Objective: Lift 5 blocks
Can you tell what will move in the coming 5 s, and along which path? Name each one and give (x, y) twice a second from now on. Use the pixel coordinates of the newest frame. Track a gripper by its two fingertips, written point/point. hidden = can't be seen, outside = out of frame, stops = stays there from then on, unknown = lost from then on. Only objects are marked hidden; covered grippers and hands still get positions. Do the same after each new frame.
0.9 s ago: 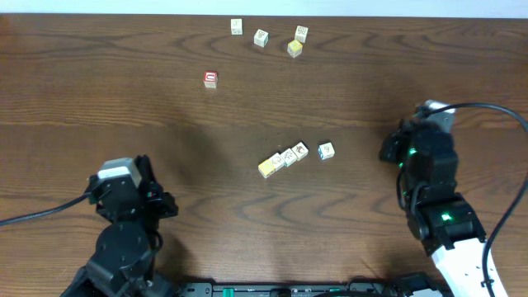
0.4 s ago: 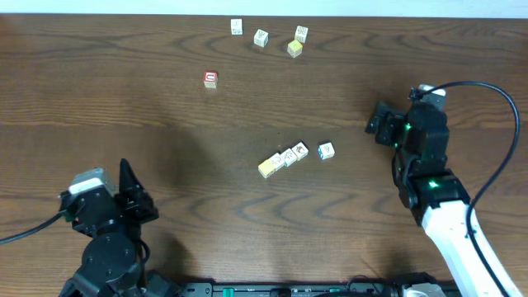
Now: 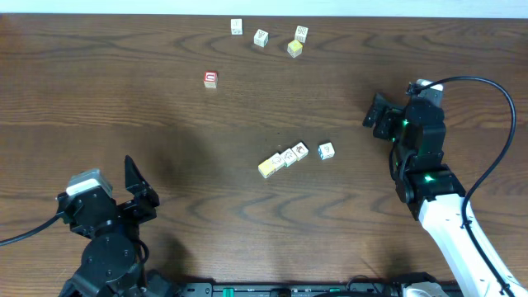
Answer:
robot's left gripper: (90, 169)/(131, 154) (89, 169)/(131, 154) (89, 169)/(131, 154) (89, 169)/(131, 154) (90, 174)/(133, 160) (81, 155)/(122, 137) (77, 151)/(119, 139) (106, 164)/(144, 157) (125, 173)/(160, 168) stops
robot's right gripper: (376, 95)/(418, 106) (390, 91)/(438, 98) (388, 115)/(437, 121) (385, 128)/(432, 133) (380, 178)/(426, 182) (381, 186)/(426, 190) stops

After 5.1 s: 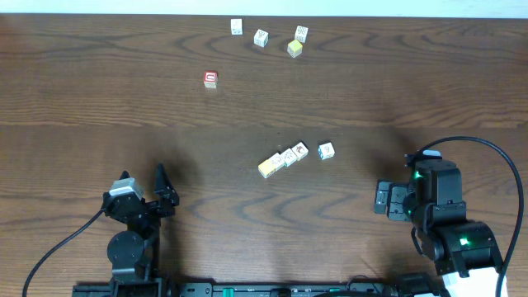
robot's right gripper: (380, 186)/(426, 190) (398, 155)/(446, 162) (400, 158)/(446, 163) (388, 166)/(432, 170) stops

